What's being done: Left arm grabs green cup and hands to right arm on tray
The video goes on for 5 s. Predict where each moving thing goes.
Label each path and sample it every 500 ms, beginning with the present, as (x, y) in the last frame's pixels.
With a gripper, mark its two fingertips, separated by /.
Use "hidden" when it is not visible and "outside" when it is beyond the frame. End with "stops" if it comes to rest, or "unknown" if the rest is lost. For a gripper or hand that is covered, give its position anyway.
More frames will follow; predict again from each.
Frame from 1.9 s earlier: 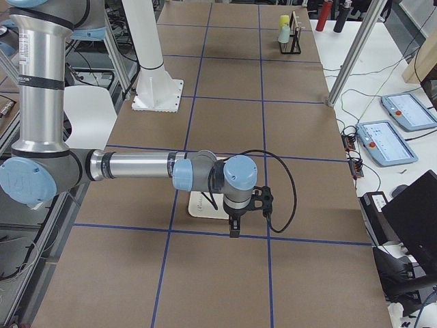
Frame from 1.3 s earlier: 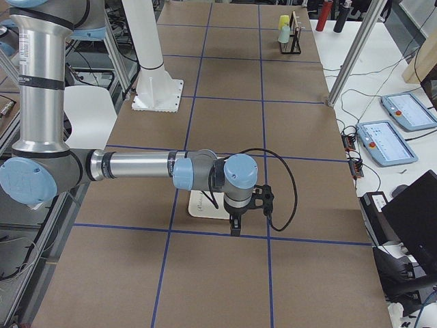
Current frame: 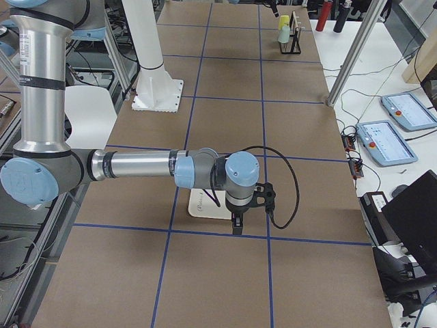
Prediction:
robot's left gripper: (275, 10)/(277, 18) (279, 18)/(282, 26) (281, 24)/(284, 31) (281, 27)/(284, 35) (282, 29)/(285, 36) (283, 29)/(285, 37) stops
robot's right gripper: (236, 204)/(236, 229) (235, 204)/(236, 229) (236, 204)/(237, 228) (239, 200)/(241, 224) (251, 188)/(255, 212) (279, 164)/(284, 186) (288, 147)/(293, 168) (294, 137)/(300, 158) (300, 129)/(305, 150) (302, 126)/(306, 147) (303, 122)/(308, 143)

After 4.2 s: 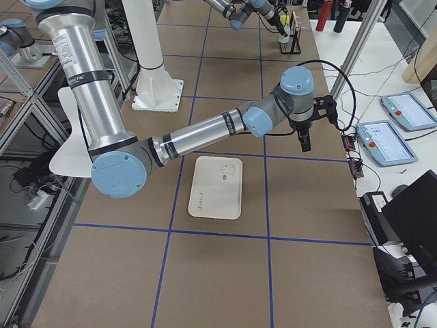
pale green cup: (284, 34) (285, 33) (286, 33) (287, 31) (288, 28) (289, 24) (289, 19) (290, 17) (287, 20) (283, 23) (280, 27)
robot's left gripper: (284, 30)/(287, 38) (284, 30)/(287, 37) (286, 31)/(288, 36) (288, 28)/(290, 34) (289, 26)/(291, 31) (291, 18)/(293, 23) (290, 16)/(291, 21) (291, 15)/(292, 20) (292, 16)/(294, 19) (289, 23)/(293, 23) (280, 29)/(285, 27)
robot's right gripper: (301, 127)/(305, 148) (302, 124)/(307, 145) (304, 121)/(309, 142) (306, 117)/(310, 138) (308, 114)/(310, 136) (307, 112)/(309, 134) (307, 111)/(309, 132) (303, 94)/(302, 115) (292, 76)/(288, 97) (275, 51)/(269, 71) (256, 36)/(251, 56)

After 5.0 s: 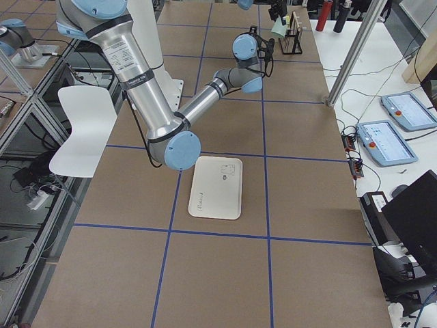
pale green cup: (279, 27) (273, 21) (267, 15) (261, 9) (260, 3) (257, 0) (253, 5) (249, 11) (245, 17) (242, 20) (240, 22)
robot's left gripper: (279, 29)/(284, 27) (271, 26)/(278, 22) (264, 22)/(270, 16) (261, 13)/(267, 4) (258, 5)/outside (257, 5)/outside (253, 11)/(261, 0) (247, 20)/(256, 10) (244, 25)/(253, 15) (242, 28)/(251, 18) (239, 31)/(248, 21)
robot's right gripper: (254, 35)/(250, 55) (243, 30)/(242, 50) (242, 30)/(241, 50) (242, 29)/(241, 50) (242, 28)/(241, 48) (241, 23)/(241, 44) (238, 23)/(238, 40) stops

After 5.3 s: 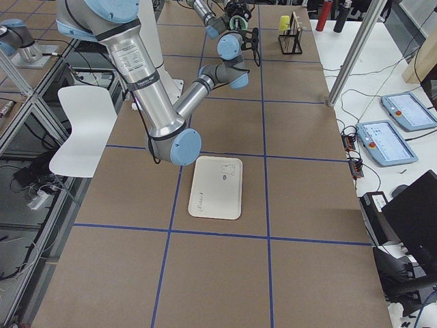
pale green cup: (238, 24) (237, 24) (236, 25) (235, 26) (235, 26) (237, 26) (239, 26) (248, 30) (260, 37) (271, 51) (280, 77)
robot's left gripper: (237, 33)/(247, 23) (236, 33)/(246, 23) (235, 34)/(244, 24) (234, 35)/(244, 25) (234, 35)/(243, 26) (233, 36)/(244, 25) (232, 36)/(245, 23) (232, 37)/(245, 23) (232, 37)/(245, 23) (235, 41)/(245, 26) (244, 44)/(249, 29)
robot's right gripper: (240, 26)/(240, 38) (241, 27)/(241, 38) (241, 29)/(241, 37) (240, 30)/(240, 38) (240, 31)/(240, 37) (241, 32)/(241, 35) (241, 33)/(241, 35) (242, 34)/(242, 35) (257, 41)/(257, 42) (275, 57)/(275, 58) (287, 81)/(287, 82)

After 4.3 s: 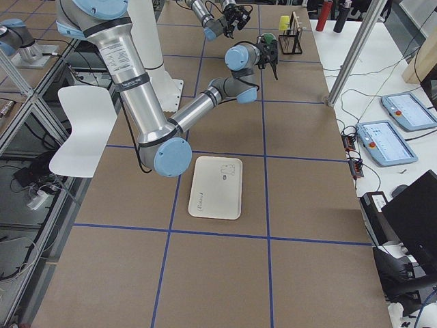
pale green cup: (268, 42) (277, 68) (285, 94) (273, 122) (252, 151) (231, 171) (219, 175) (214, 179) stops
robot's left gripper: (233, 39)/(245, 24) (240, 44)/(247, 29) (253, 41)/(256, 27) (262, 36)/(263, 27) (267, 27)/(268, 23) (269, 19)/(270, 19) stops
robot's right gripper: (269, 51)/(269, 52) (283, 73)/(284, 74) (288, 100)/(289, 101) (286, 132)/(286, 133) (260, 163)/(261, 164) (236, 174)/(236, 175) (221, 177)/(221, 178) (216, 181)/(216, 182) (216, 183)/(217, 184) (215, 179)/(219, 186) (216, 165)/(224, 182)

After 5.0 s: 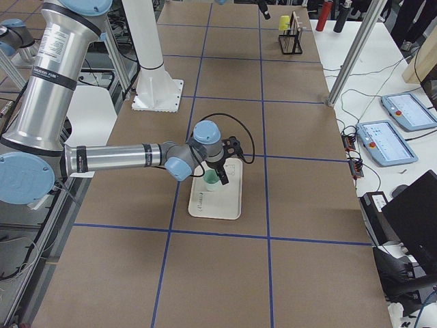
robot's left gripper: (268, 20)/(269, 21) (269, 19)/(270, 20) (275, 4)/(274, 10) outside/(264, 4) outside outside outside outside stops
robot's right gripper: (216, 164)/(224, 181) (221, 162)/(228, 181) (223, 180)/(231, 199) (222, 196)/(231, 215) (227, 199)/(237, 220) (224, 206)/(230, 228) (221, 203)/(223, 228) (229, 197)/(229, 221) (240, 187)/(238, 211) (238, 190)/(237, 213) (231, 197)/(232, 220)

